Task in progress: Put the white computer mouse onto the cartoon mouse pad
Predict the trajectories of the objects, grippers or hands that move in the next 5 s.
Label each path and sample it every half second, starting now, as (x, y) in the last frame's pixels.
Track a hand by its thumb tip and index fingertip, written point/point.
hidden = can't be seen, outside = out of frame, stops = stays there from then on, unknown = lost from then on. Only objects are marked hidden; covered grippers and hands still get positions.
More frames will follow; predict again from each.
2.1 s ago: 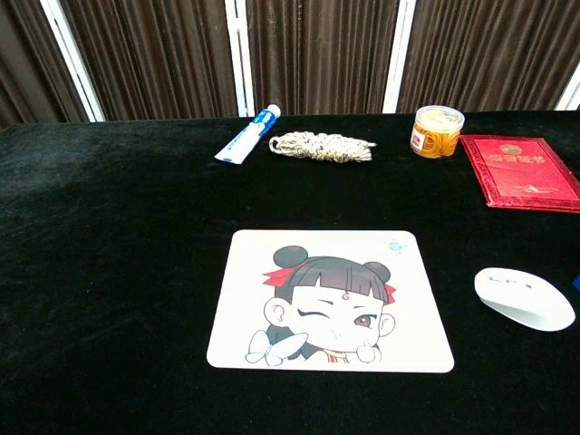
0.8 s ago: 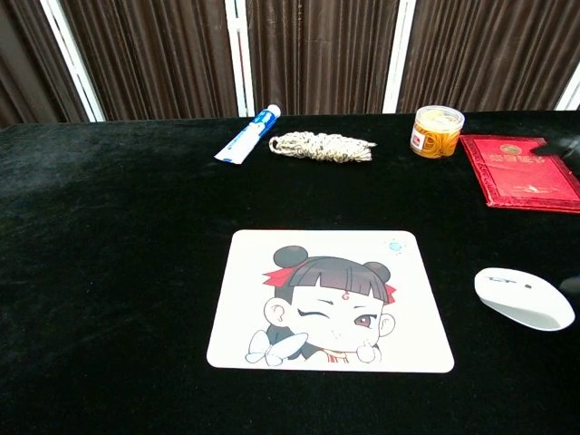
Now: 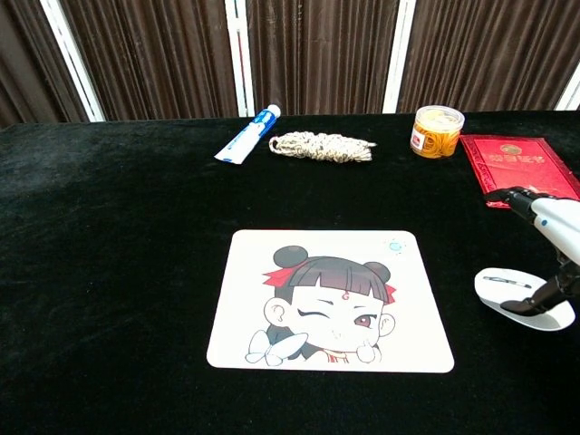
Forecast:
white computer mouse: (525, 299) (525, 299) (526, 298) (543, 290) (552, 287) (553, 287) (553, 287) (562, 288) (574, 290) stops
five-fingered robot hand: (502, 305)/(484, 197) (492, 314)/(478, 211) (480, 300)/(471, 204) (498, 277)/(492, 187) (510, 262)/(508, 176) (511, 256)/(510, 172) (503, 262)/(503, 177) (516, 263)/(516, 180) (525, 254)/(525, 169) (523, 252)/(504, 158) (554, 275)/(502, 171)

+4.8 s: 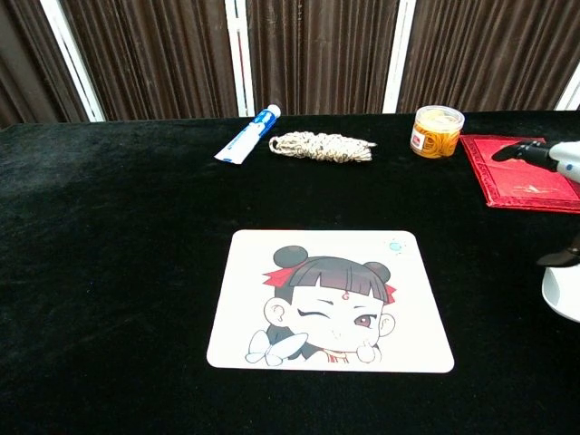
white computer mouse: (574, 290) (574, 290) (574, 290) (572, 289) (566, 285) (558, 280) (554, 274) (528, 253) (446, 221) (358, 247) (326, 284)
five-fingered robot hand: (537, 262)/(493, 158) (578, 295)/(515, 190) (578, 310)/(530, 210) (578, 317)/(533, 221) (578, 314)/(531, 235) (573, 311)/(523, 245) (564, 304)/(527, 250) (538, 285)/(502, 233) (462, 253)/(414, 205) (381, 271)/(324, 236) (351, 304)/(294, 273)

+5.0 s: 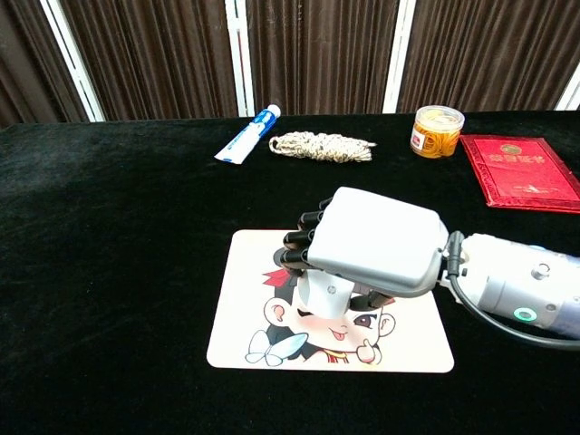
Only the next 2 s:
white computer mouse: (326, 284) (333, 297) (336, 292) stops
five-fingered robot hand: (351, 304)/(294, 273) (355, 317)/(301, 286) (362, 314)/(296, 275) (408, 287)/(326, 245) (549, 231)/(486, 135)

